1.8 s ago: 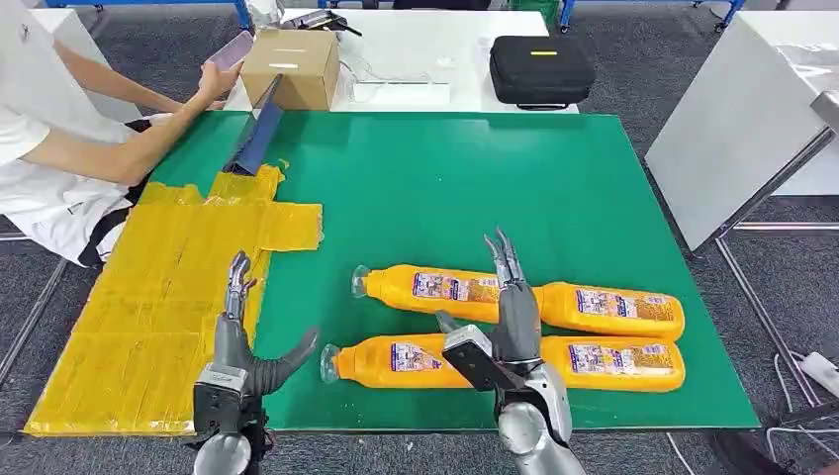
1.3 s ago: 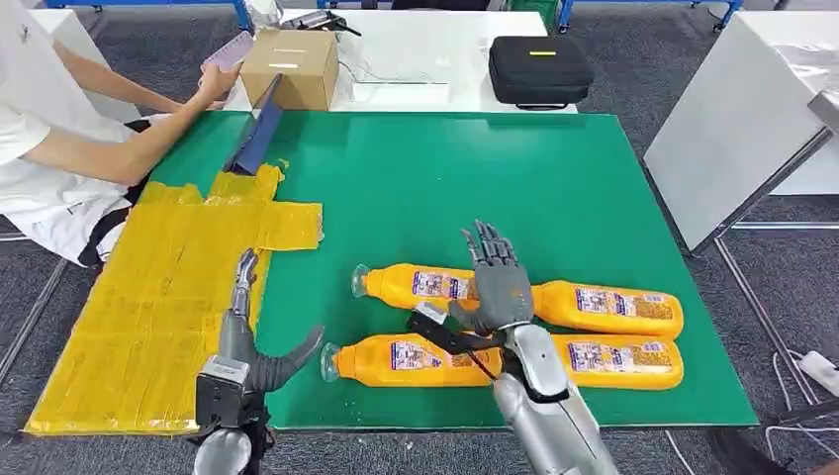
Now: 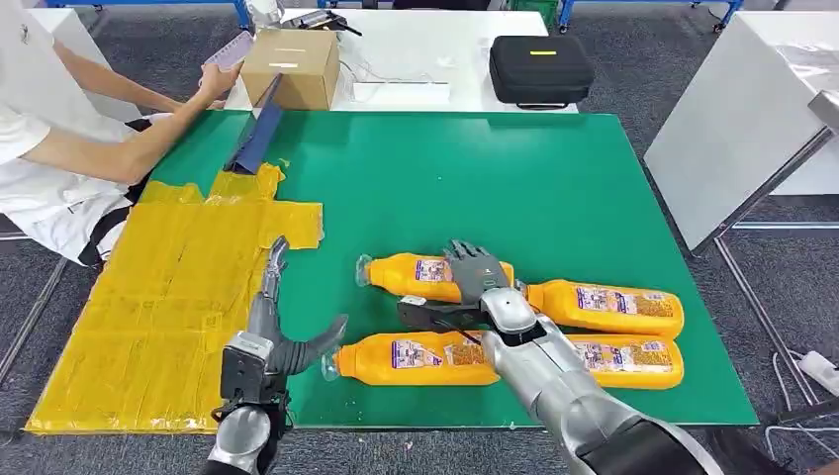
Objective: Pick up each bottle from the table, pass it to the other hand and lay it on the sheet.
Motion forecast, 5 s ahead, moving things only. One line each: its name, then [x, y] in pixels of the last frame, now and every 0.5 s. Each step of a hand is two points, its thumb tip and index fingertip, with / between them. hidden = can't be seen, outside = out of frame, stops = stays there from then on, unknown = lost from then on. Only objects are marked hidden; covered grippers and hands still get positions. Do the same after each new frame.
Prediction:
orange bottle: [439, 277] [442, 273] [419, 227] [413, 214] [390, 225] [367, 236] [354, 249] [356, 266] [360, 269] [355, 265] [352, 262]
left robot hand: [345, 316]/[285, 239] [359, 320]/[302, 239] [375, 324]/[323, 236] [385, 324]/[337, 235] [385, 308]/[341, 217] [384, 293]/[345, 199] [379, 279]/[348, 191] [365, 266]/[351, 200] [372, 266]/[361, 219] [391, 284]/[360, 199] [391, 283]/[374, 216]
right robot hand: [443, 303]/[444, 249] [454, 297]/[451, 253] [442, 264]/[447, 207] [439, 256]/[451, 192] [415, 274]/[429, 205] [391, 291]/[407, 219] [374, 305]/[391, 234] [367, 313]/[386, 250] [371, 315]/[390, 251] [373, 318]/[389, 246] [372, 316]/[387, 244]
person's right hand: [211, 63]/[240, 64] [210, 63]/[240, 66] [203, 62]/[239, 66] [210, 63]/[239, 67] [210, 61]/[239, 65] [210, 60]/[240, 64] [214, 58]/[241, 61] [225, 56]/[242, 57] [229, 52]/[243, 59] [228, 50]/[241, 62] [214, 54]/[239, 65]

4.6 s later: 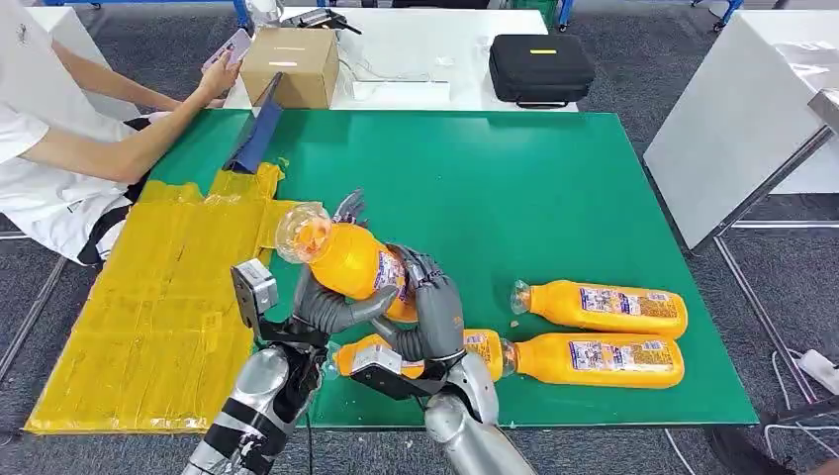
orange bottle: [354, 264] [351, 261] [343, 264] [291, 222] [194, 209] [168, 264] [165, 273] [172, 244] [212, 230] stops
smartphone: [227, 51] [229, 51] [231, 51] [229, 51] [225, 51] [227, 52] [228, 51] [228, 52] [229, 64] [231, 73] [233, 82]
left robot hand: [395, 289]/[359, 193] [391, 282]/[378, 222] [383, 282]/[364, 220] [309, 257]/[312, 180] [233, 231]/[225, 172] [210, 279]/[206, 230] [207, 286]/[204, 239] [218, 269]/[204, 219] [291, 290]/[261, 219] [290, 283]/[251, 202] [290, 276]/[241, 186]
right robot hand: [374, 319]/[388, 245] [371, 315]/[387, 244] [363, 316]/[379, 245] [354, 311]/[417, 215] [366, 303]/[450, 198] [383, 298]/[481, 199] [374, 299]/[463, 196] [361, 300]/[433, 198] [346, 329]/[378, 228] [359, 356]/[366, 271] [371, 383]/[354, 313]
person's right hand: [228, 50]/[241, 63] [211, 55]/[239, 66] [218, 52]/[240, 64] [208, 55]/[239, 67] [211, 54]/[239, 62] [207, 59]/[240, 62] [212, 58]/[240, 60] [218, 56]/[241, 62] [214, 58]/[243, 75] [211, 68]/[234, 86] [208, 79]/[226, 97]

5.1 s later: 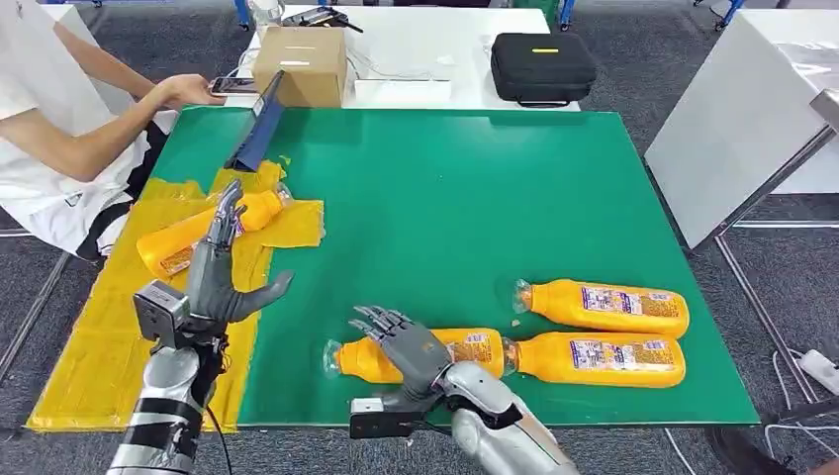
orange bottle: [212, 230] [212, 230] [212, 230] [208, 215] [185, 140] [163, 66] [184, 71] [204, 76] stops
orange bottle: [418, 357] [422, 353] [427, 348] [430, 345] [430, 343] [430, 341] [439, 335] [447, 329] [439, 320] [438, 296] [440, 266]
orange bottle: [596, 361] [600, 360] [604, 359] [607, 358] [607, 358] [607, 358] [615, 359] [624, 360] stops
left robot hand: [290, 274]/[239, 182] [292, 280]/[240, 188] [294, 286]/[241, 195] [296, 292]/[242, 200] [293, 293]/[238, 203] [290, 294]/[235, 206] [290, 295]/[235, 209] [291, 295]/[235, 211] [299, 294]/[247, 214] [319, 297]/[275, 218] [342, 301]/[311, 222]
right robot hand: [374, 388]/[351, 321] [385, 385]/[361, 317] [397, 381]/[370, 313] [409, 378]/[380, 309] [421, 376]/[393, 308] [434, 374]/[406, 306] [446, 368]/[422, 306] [459, 362]/[438, 306] [447, 355]/[434, 296] [441, 336]/[447, 275] [438, 313]/[467, 252]
person's right hand: [207, 81]/[224, 100] [162, 125]/[180, 144] [117, 169]/[135, 188] [87, 193]/[108, 211] [117, 136]/[150, 150] [147, 79]/[191, 89] [163, 76]/[195, 91] [178, 73]/[198, 92] [184, 82]/[201, 97] [173, 78]/[194, 91] [157, 70]/[183, 83]
person's left hand: [191, 101]/[212, 97] [190, 101]/[217, 90] [188, 100]/[221, 82] [188, 99]/[225, 77] [199, 97]/[228, 79] [210, 94]/[232, 81] stops

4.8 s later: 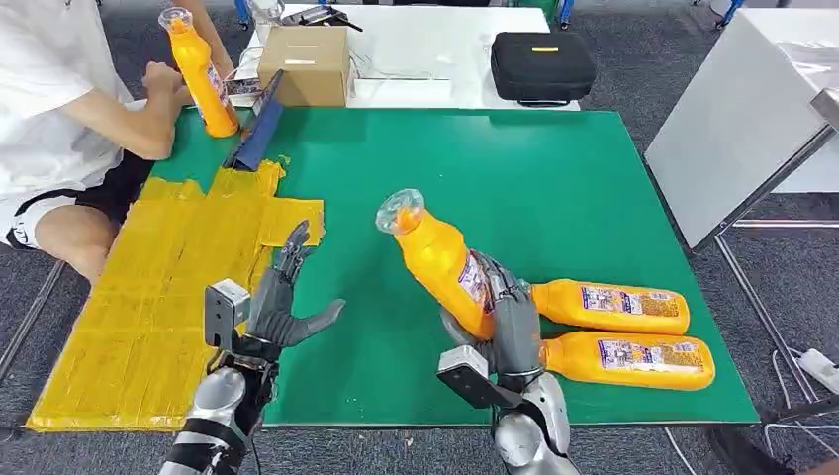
orange bottle: [444, 266] [434, 264] [395, 277] [363, 284] [353, 280] [351, 278] [352, 278] [325, 244] [290, 202] [219, 227] [224, 266]
left robot hand: [342, 302]/[307, 223] [342, 300]/[317, 221] [356, 305]/[338, 217] [371, 306]/[354, 211] [378, 303]/[361, 205] [380, 301]/[366, 226] [382, 298]/[369, 231] [355, 260]/[326, 200] [321, 213]/[271, 161] [269, 239]/[254, 184] [269, 274]/[260, 226]
right robot hand: [442, 314]/[471, 252] [433, 313]/[462, 251] [402, 327]/[422, 262] [375, 335]/[391, 268] [365, 332]/[383, 265] [362, 330]/[380, 263] [362, 329]/[381, 263] [366, 322]/[414, 247] [371, 314]/[454, 226] [392, 308]/[506, 214] [377, 312]/[461, 209]
person's right hand: [152, 64]/[180, 79] [163, 79]/[187, 90] [168, 85]/[190, 94] stops

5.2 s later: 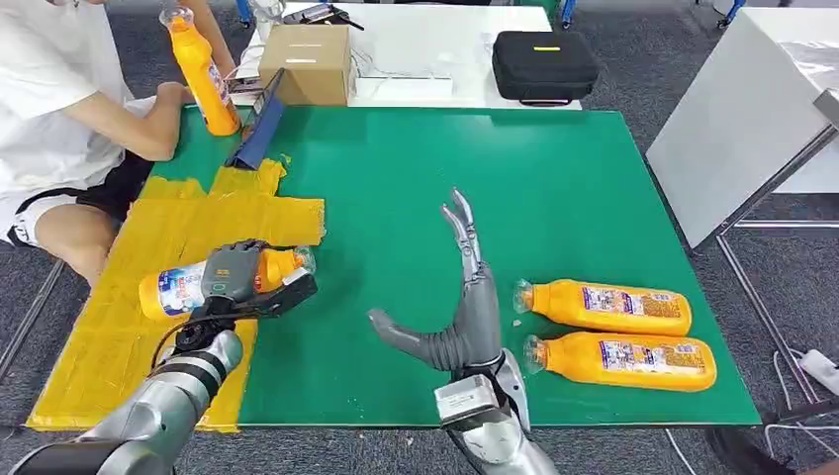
orange bottle: [225, 282] [229, 276] [233, 273] [229, 273] [229, 273] [229, 273] [230, 276] [152, 198] [153, 126] stops
left robot hand: [269, 289]/[262, 243] [275, 281]/[263, 231] [305, 279]/[296, 228] [332, 282]/[299, 205] [325, 301]/[266, 209] [327, 312]/[266, 216] [330, 312]/[271, 218] [334, 308]/[273, 218] [332, 303]/[271, 210] [337, 298]/[277, 203] [338, 294]/[279, 199]
right robot hand: [371, 314]/[443, 207] [368, 315]/[433, 211] [363, 319]/[417, 218] [371, 316]/[417, 219] [434, 329]/[452, 251] [493, 334]/[502, 259] [533, 319]/[546, 244] [565, 310]/[574, 237] [619, 320]/[612, 251] [633, 324]/[627, 257] [638, 326]/[628, 271]
person's right hand: [168, 85]/[191, 94] [169, 86]/[193, 95] [170, 87]/[194, 96] [168, 85]/[190, 94] [168, 85]/[190, 94] [168, 109]/[188, 130] [173, 224]/[194, 257] [144, 171]/[147, 230] [168, 160]/[199, 182] [130, 112]/[144, 130] [187, 80]/[209, 90]

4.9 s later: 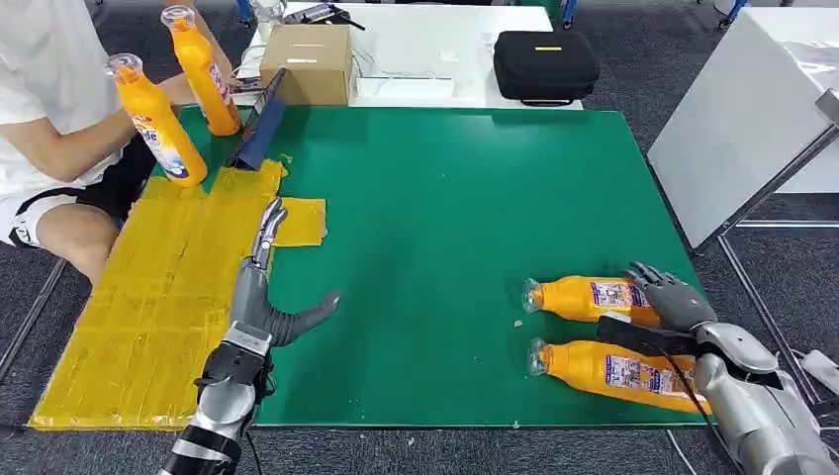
orange bottle: [613, 300] [612, 297] [538, 266] [483, 231] [472, 220] [423, 238] [385, 265] [360, 248] [335, 231] [309, 214] [224, 214]
left robot hand: [338, 294]/[279, 199] [338, 294]/[281, 199] [365, 300]/[320, 201] [394, 308]/[361, 204] [418, 318]/[397, 214] [421, 313]/[384, 217] [410, 308]/[388, 190] [387, 284]/[364, 184] [364, 260]/[339, 178] [341, 236]/[315, 172] [257, 243]/[245, 175]
right robot hand: [637, 327]/[627, 270] [640, 321]/[632, 276] [567, 297]/[563, 238] [506, 273]/[519, 205] [478, 272]/[519, 202] [431, 286]/[466, 223] [401, 323]/[425, 251] [388, 326]/[422, 246] [374, 330]/[419, 242] [361, 333]/[416, 237] [368, 327]/[423, 231]
person's right hand: [186, 80]/[207, 91] [190, 81]/[218, 89] [189, 81]/[215, 91] [190, 87]/[215, 97] [191, 98]/[218, 104] stops
person's left hand: [220, 89]/[241, 84] [233, 91]/[258, 87] [230, 90]/[252, 84] [228, 88]/[247, 84] [223, 85]/[237, 91] [224, 84]/[238, 88] [225, 84]/[245, 84] [225, 84]/[242, 86] [224, 83]/[239, 87] [223, 83]/[236, 89] [223, 83]/[241, 84]

